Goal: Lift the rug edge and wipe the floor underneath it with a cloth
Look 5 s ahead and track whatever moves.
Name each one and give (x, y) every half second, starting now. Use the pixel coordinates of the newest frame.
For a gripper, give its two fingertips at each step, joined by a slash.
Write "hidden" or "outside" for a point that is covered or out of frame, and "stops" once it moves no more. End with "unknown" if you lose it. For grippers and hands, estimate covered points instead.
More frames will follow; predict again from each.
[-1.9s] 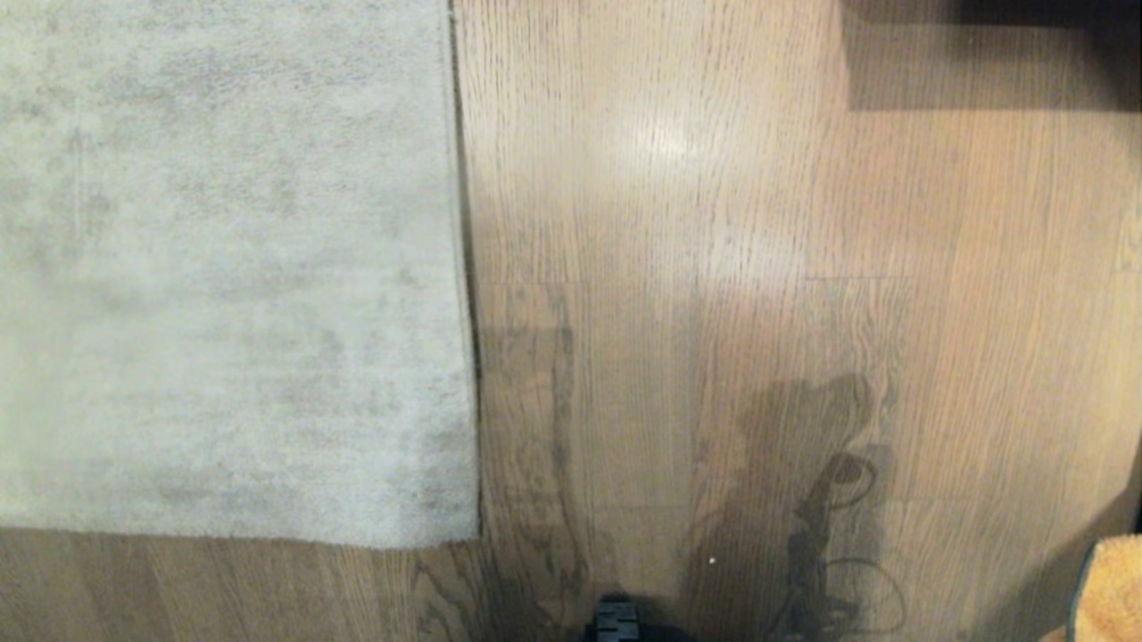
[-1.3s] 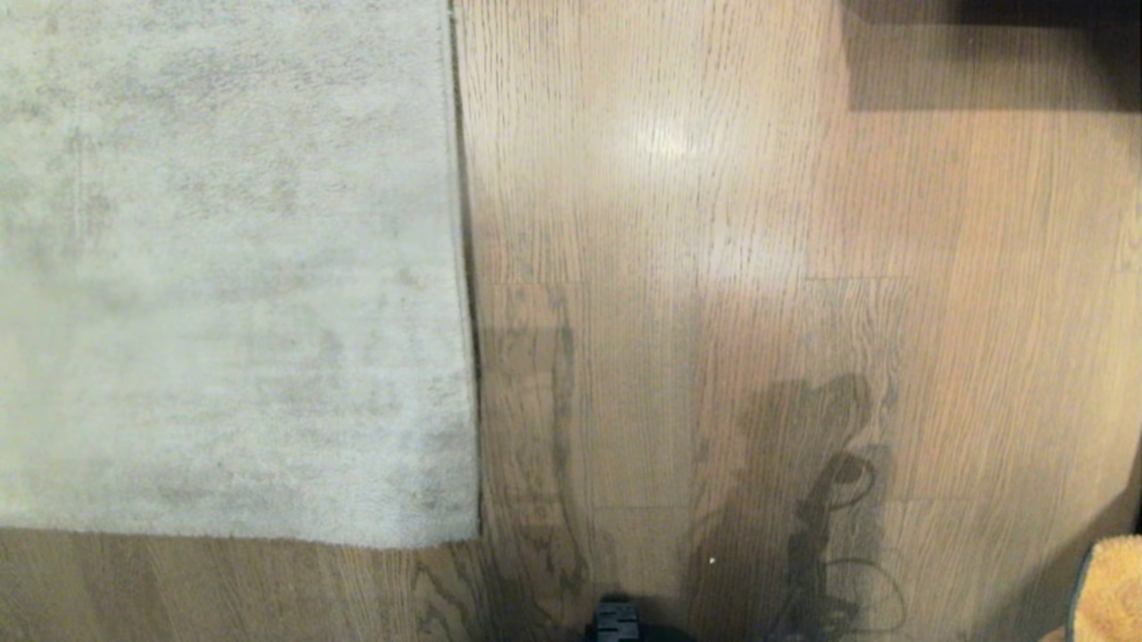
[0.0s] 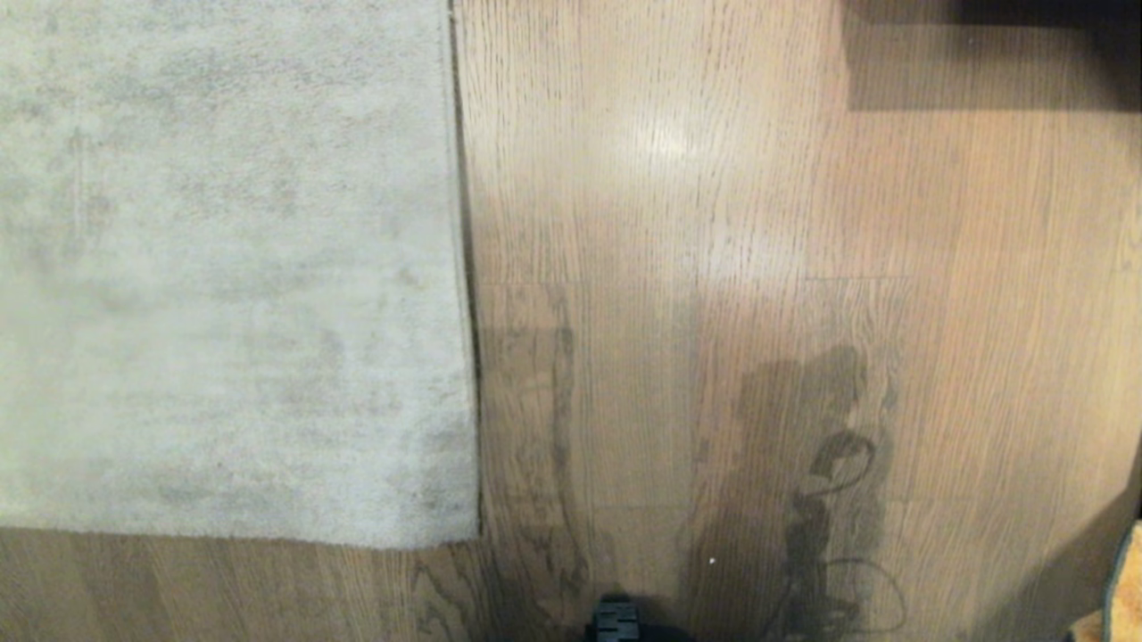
orange and grey cloth: (1121, 596) (1120, 577) (1090, 450) (1065, 337) (1057, 294) (1033, 300) (1017, 303) stops
robot's right gripper: outside outside outside (1106, 348)/(1110, 349) (1086, 306)/(1090, 306) (1063, 311)/(1067, 312) (1029, 314)/(1084, 324) (1013, 310)/(1096, 324) (1005, 341)/(1098, 346) (1011, 384)/(1109, 384) (1076, 375)/(1130, 372)

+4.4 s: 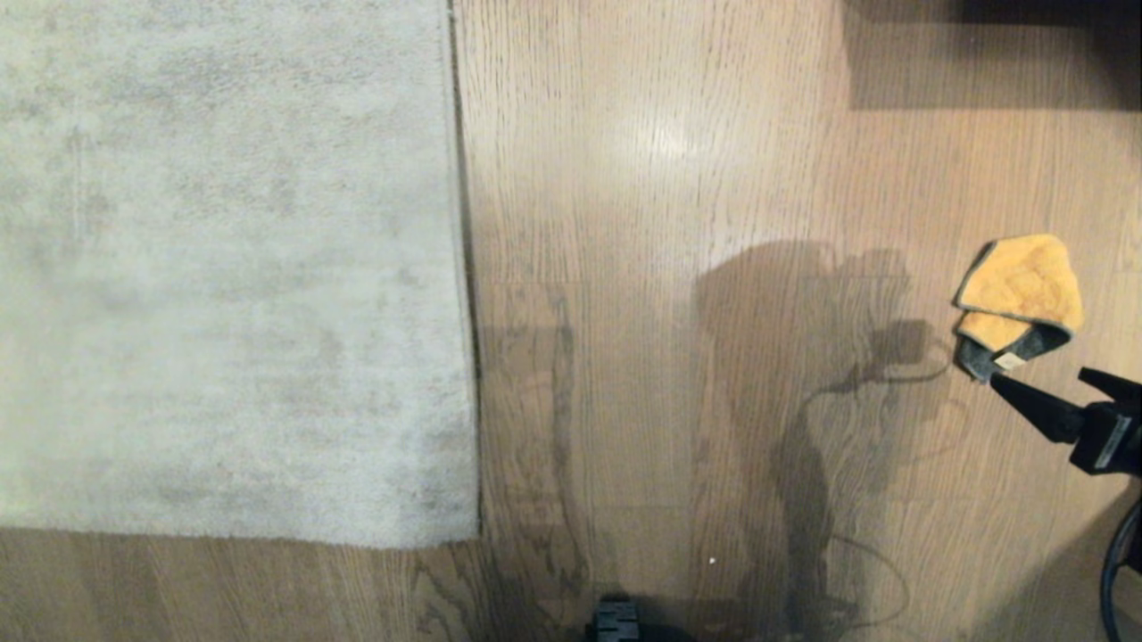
robot's right gripper: (1007, 377)/(1103, 377) (1062, 375)/(1125, 373) (1118, 384)/(1120, 384) (1123, 423)/(1125, 423) outside outside outside outside stops

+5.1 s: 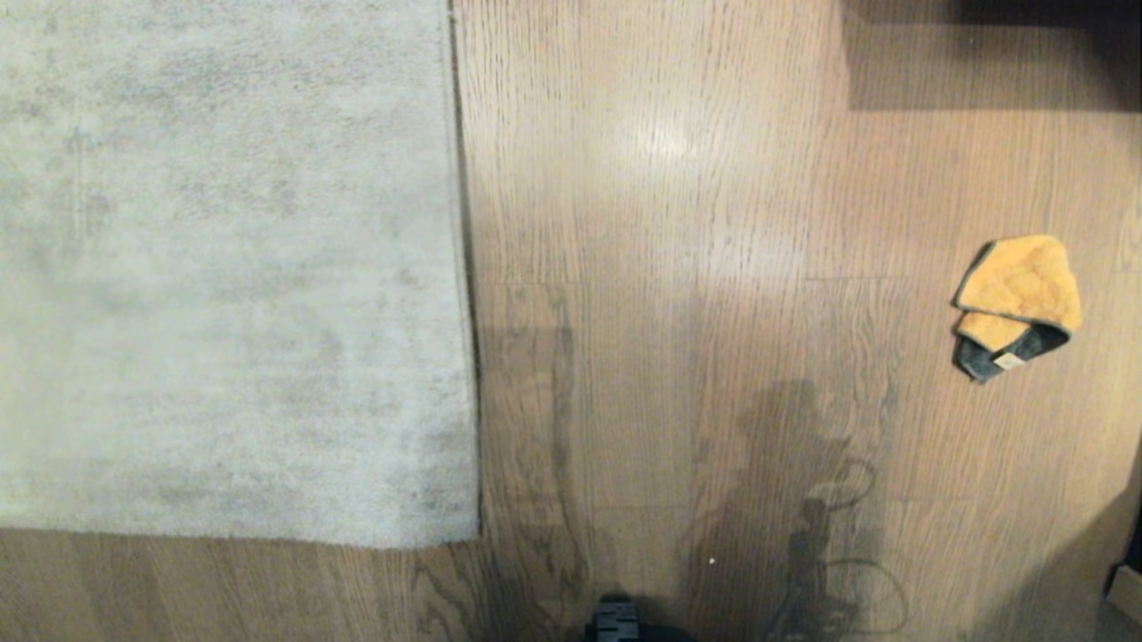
orange and grey cloth: (1015, 303) (1015, 303) (1010, 306) (1004, 310) (991, 317) (962, 334) (933, 351) (908, 372) (887, 394) (870, 417) (858, 440)

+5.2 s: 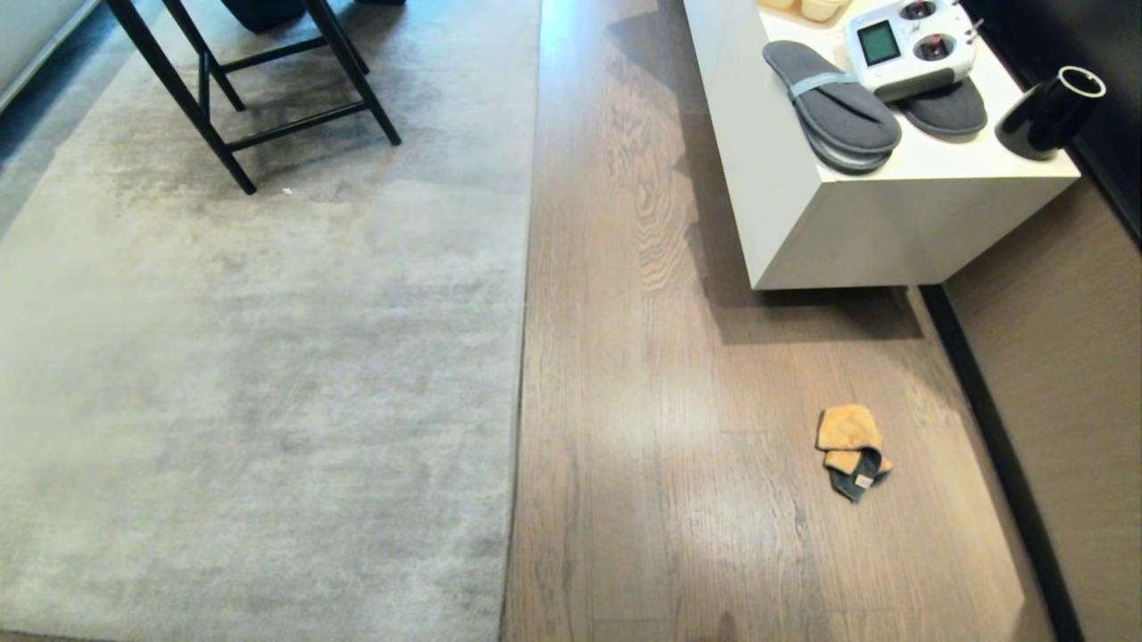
orange and grey cloth: (853, 449) (844, 474) (837, 499) (833, 521) (831, 530) stops

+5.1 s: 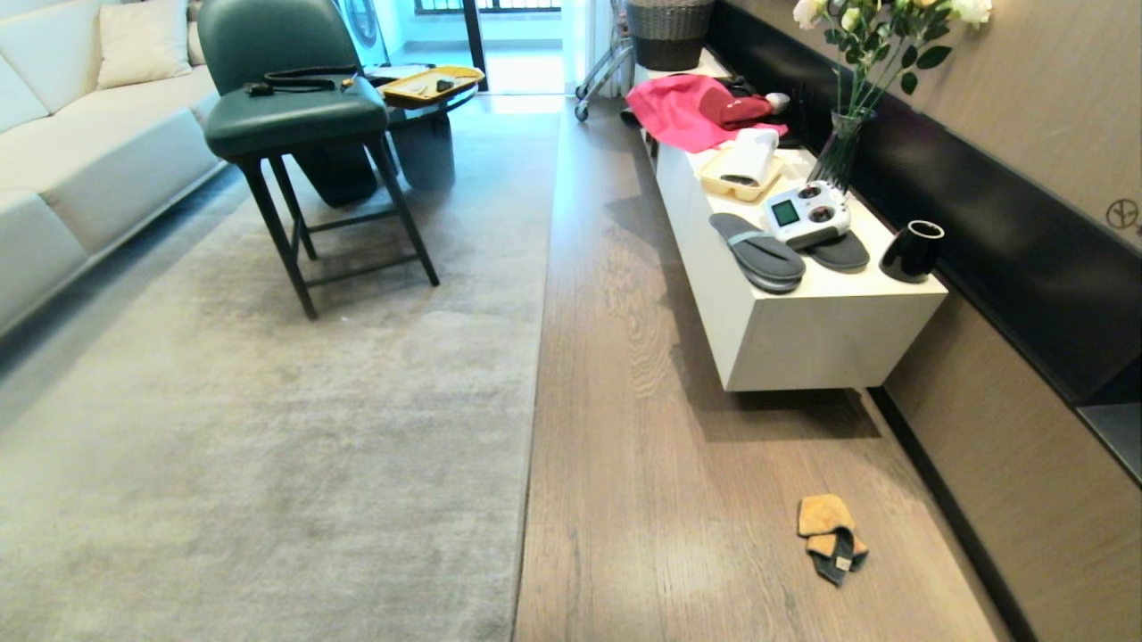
orange and grey cloth: (830, 535) (826, 541) (814, 555) (803, 567) (792, 578) (785, 586) (779, 591) (774, 595) stops

